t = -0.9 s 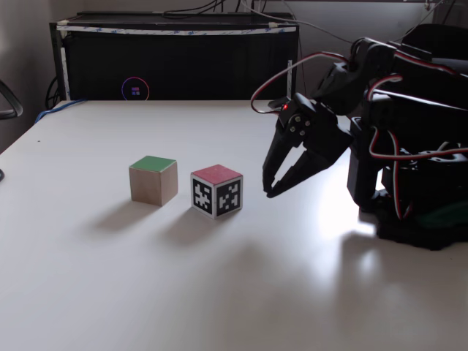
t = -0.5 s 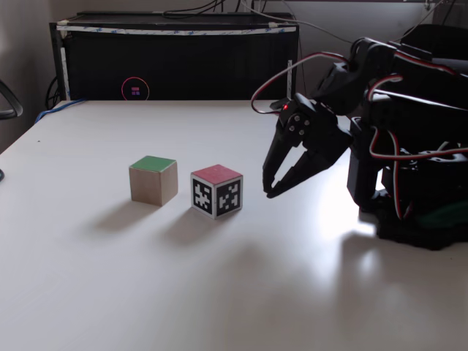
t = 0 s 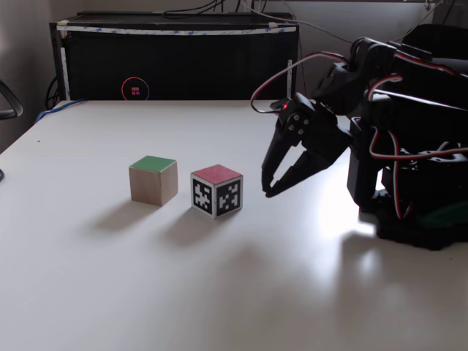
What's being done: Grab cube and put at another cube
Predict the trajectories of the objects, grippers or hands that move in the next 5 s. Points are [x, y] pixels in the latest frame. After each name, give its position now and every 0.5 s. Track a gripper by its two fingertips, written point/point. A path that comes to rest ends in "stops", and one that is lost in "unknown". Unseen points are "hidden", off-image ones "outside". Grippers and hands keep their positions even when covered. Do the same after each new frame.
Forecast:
wooden cube with green top: [154, 180] [154, 180] [154, 180] [154, 180] [154, 180] [154, 180] [154, 177] [162, 137] [189, 118] [214, 129] [228, 141]
gripper: [268, 196]/[268, 196] [256, 176]/[247, 169] [212, 135]/[181, 117] [183, 144]/[148, 130] [172, 166]/[138, 155] [168, 185]/[135, 176] [167, 188]/[141, 180] [171, 154]/[144, 141] [205, 124]/[176, 110] [235, 147]/[204, 140] [247, 151]/[215, 146]

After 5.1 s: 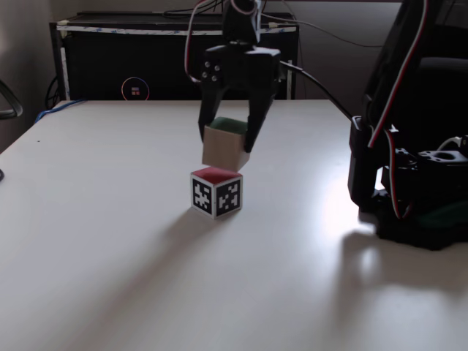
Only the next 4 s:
wooden cube with green top: [227, 144] [218, 152] [216, 155] stops
gripper: [244, 154]/[213, 149] [234, 163]/[203, 159] [232, 165]/[199, 161] [239, 161]/[194, 158] [250, 118]/[198, 108] [273, 56]/outside [267, 162]/[225, 127] [271, 200]/[270, 199] [271, 200]/[270, 199]

